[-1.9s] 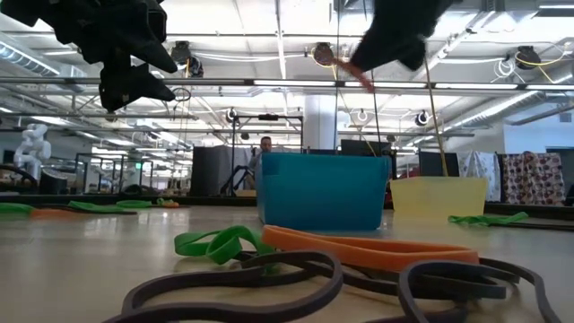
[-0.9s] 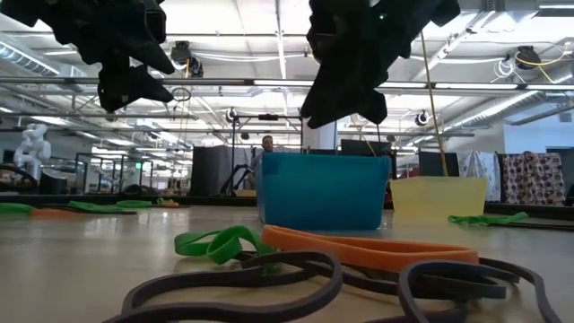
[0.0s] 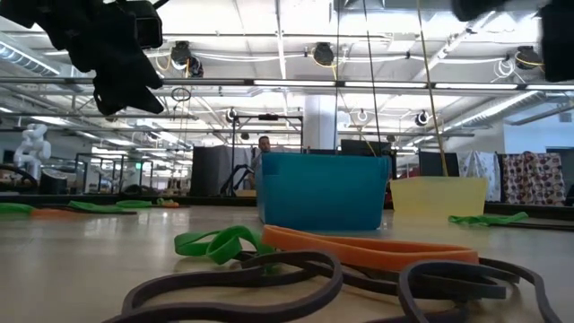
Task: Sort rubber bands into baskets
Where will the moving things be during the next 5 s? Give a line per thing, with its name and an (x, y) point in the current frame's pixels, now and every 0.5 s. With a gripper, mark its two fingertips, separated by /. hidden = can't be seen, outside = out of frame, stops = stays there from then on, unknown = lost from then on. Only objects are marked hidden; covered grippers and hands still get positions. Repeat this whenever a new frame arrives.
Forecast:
robot's left gripper: (161, 111)/(159, 88) (160, 121)/(156, 99) (152, 142)/(146, 120) (161, 135)/(155, 111) (160, 135)/(154, 111) (161, 134)/(154, 111) (161, 134)/(154, 110) (160, 135)/(153, 111) (167, 135)/(161, 114) (160, 135)/(155, 109) (155, 136)/(156, 107)
robot's right gripper: outside outside outside outside outside outside outside outside (481, 100)/(481, 100) (312, 108)/(312, 109) (304, 119)/(309, 123)

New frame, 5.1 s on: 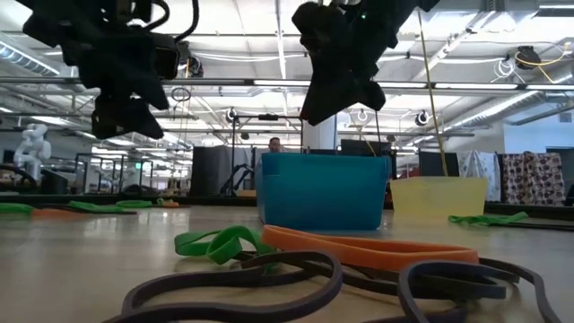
orange rubber band: (56, 213) (56, 213) (56, 213) (56, 213) (56, 213) (56, 213) (56, 213) (94, 176) (166, 107) (252, 97) (286, 117)
black rubber band: (85, 210) (85, 210) (85, 210) (85, 210) (85, 210) (85, 210) (85, 210) (95, 200) (83, 209) (79, 212) (79, 212)
robot's left gripper: (161, 138)/(166, 110) (180, 112)/(195, 94) (86, 119)/(101, 115) (61, 180)/(74, 181) (80, 193)/(88, 195) (76, 208)/(79, 214) (83, 213)/(83, 214) (117, 165)/(117, 165) (172, 97)/(172, 97) (274, 72)/(274, 72) (298, 103)/(300, 99)
robot's right gripper: (303, 119)/(309, 124) (272, 80)/(274, 91) (269, 72)/(271, 85) (266, 69)/(273, 84) (255, 50)/(264, 68) (252, 46)/(261, 64) (263, 20)/(271, 41) (315, 5)/(321, 27) (355, 23)/(360, 44) (406, 31)/(410, 49) (412, 34)/(415, 51)

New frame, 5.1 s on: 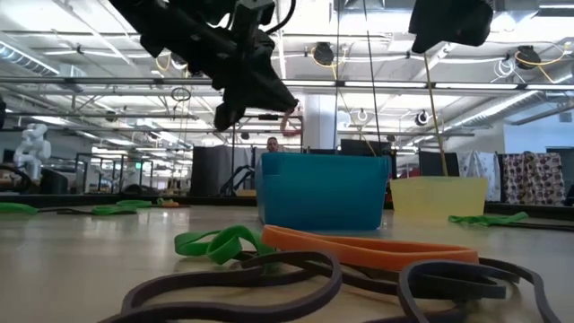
orange rubber band: (369, 249) (369, 249) (369, 249) (369, 250) (370, 250) (348, 202) (311, 120) (289, 72) hidden hidden hidden
robot's left gripper: (292, 110)/(295, 105) (285, 117)/(290, 105) (267, 74)/(269, 58) (176, 65)/(176, 57) (141, 93)/(138, 86) (143, 90)/(140, 82) (154, 84)/(151, 75) (113, 75)/(109, 59) outside outside outside
robot's right gripper: (413, 35)/(416, 52) (412, 39)/(414, 55) outside/(395, 12) (360, 119)/(336, 132) (307, 276)/(296, 263) (299, 239)/(297, 238) (274, 57)/(274, 57) (278, 107)/(278, 108) (303, 142)/(305, 143) (310, 140)/(311, 142) (324, 147)/(324, 149)

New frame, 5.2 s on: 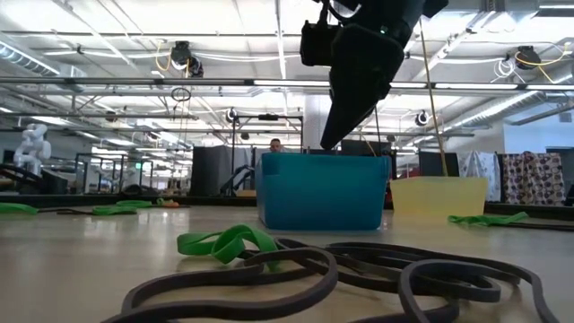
orange rubber band: hidden hidden hidden hidden hidden (302, 140) (307, 151) hidden hidden hidden hidden
robot's left gripper: outside outside outside outside (263, 81)/(263, 81) (294, 137)/(293, 137) (295, 126)/(293, 123) (214, 120)/(208, 122) (172, 160)/(165, 161) (183, 177)/(178, 180) (169, 196)/(162, 199)
robot's right gripper: (324, 147)/(324, 149) (324, 146)/(326, 149) (305, 66)/(307, 79) outside outside outside outside outside outside outside outside

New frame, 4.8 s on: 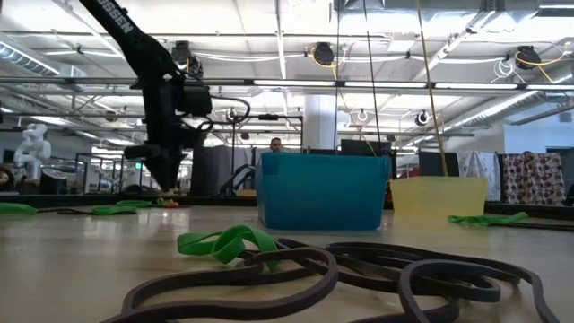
orange rubber band: (168, 204) (168, 204) (168, 204) (161, 196) (156, 187) (157, 187) (162, 199) (165, 207) stops
robot's left gripper: (172, 187)/(166, 189) (166, 203)/(159, 206) (162, 205)/(161, 205) (158, 191)/(158, 191) (155, 174)/(155, 174) (158, 174)/(158, 174) (163, 173)/(162, 172) (167, 177)/(165, 175) (159, 205)/(154, 204) (164, 209)/(160, 209) (156, 210)/(156, 210)

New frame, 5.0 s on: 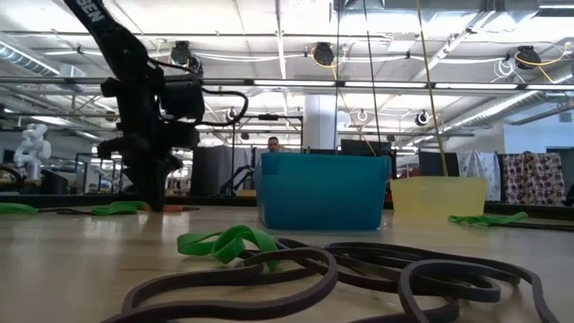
orange rubber band: (163, 207) (216, 137) (297, 99) hidden hidden hidden hidden hidden hidden hidden hidden
robot's left gripper: (156, 210)/(156, 210) (229, 131)/(229, 131) (303, 87)/(303, 86) (304, 111)/(304, 110) (306, 110)/(309, 97) (247, 62)/(249, 37) (55, 132)/(39, 121) outside outside outside (26, 76)/outside
robot's right gripper: outside outside outside outside outside/(372, 0) (381, 21)/(378, 30) outside (409, 1)/(400, 41) (383, 158)/(384, 167) (467, 285)/(465, 277) (490, 176)/(490, 176)

